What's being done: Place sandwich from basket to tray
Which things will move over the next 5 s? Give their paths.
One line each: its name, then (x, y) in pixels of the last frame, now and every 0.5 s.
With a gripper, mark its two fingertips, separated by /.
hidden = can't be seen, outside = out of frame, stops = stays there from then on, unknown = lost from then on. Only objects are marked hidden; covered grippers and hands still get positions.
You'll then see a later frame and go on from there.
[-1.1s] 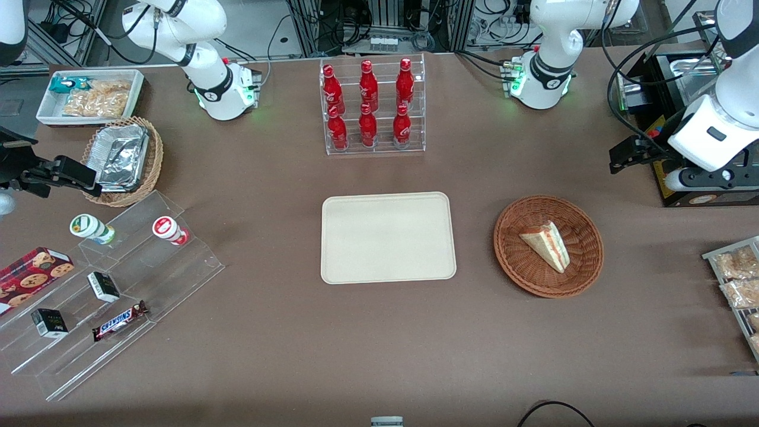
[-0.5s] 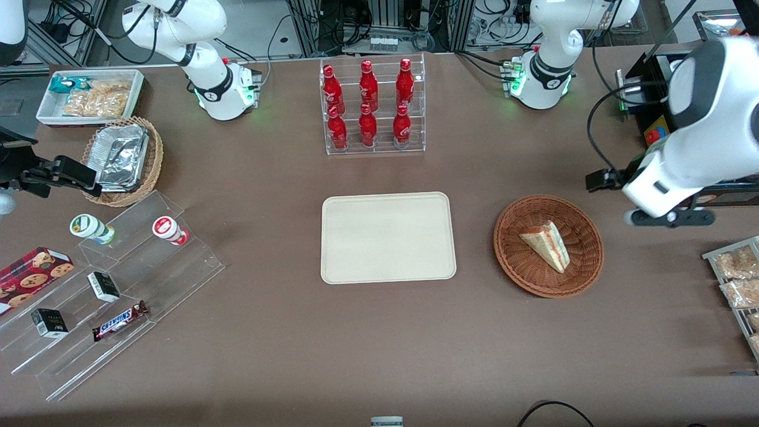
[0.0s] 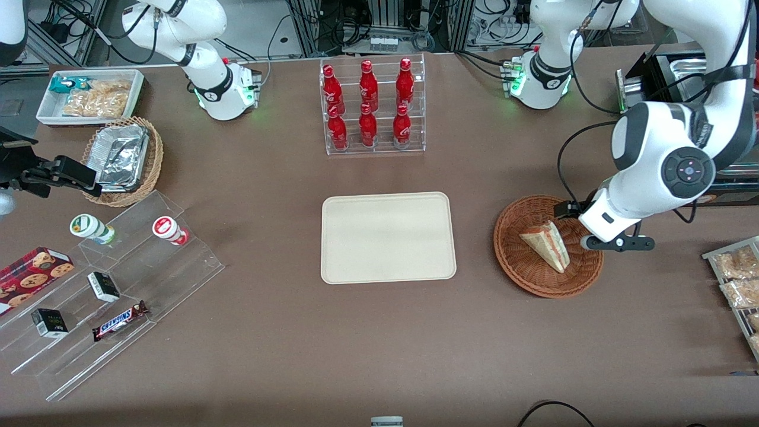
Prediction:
triangular sandwich: (547, 246) (547, 246) (547, 246) (547, 246) (538, 246) (491, 251) (445, 255) (404, 254) (387, 247) (384, 242) (384, 239)
gripper: (561, 217)/(599, 216) (548, 233)/(579, 222) (546, 243)/(566, 220) (538, 248)/(555, 225) (540, 241)/(549, 229) (535, 238)/(542, 234) (454, 239)/(460, 238) (402, 236)/(407, 236) (380, 230)/(385, 229) (383, 227)/(387, 226) (380, 223)/(388, 222)

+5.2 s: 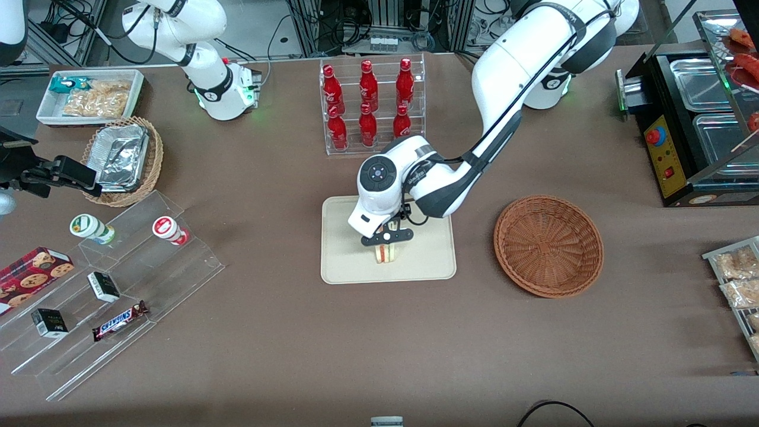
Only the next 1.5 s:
gripper: (375, 224)/(393, 222) (407, 236)/(442, 225) (468, 238)/(506, 227) (519, 205)/(561, 201)

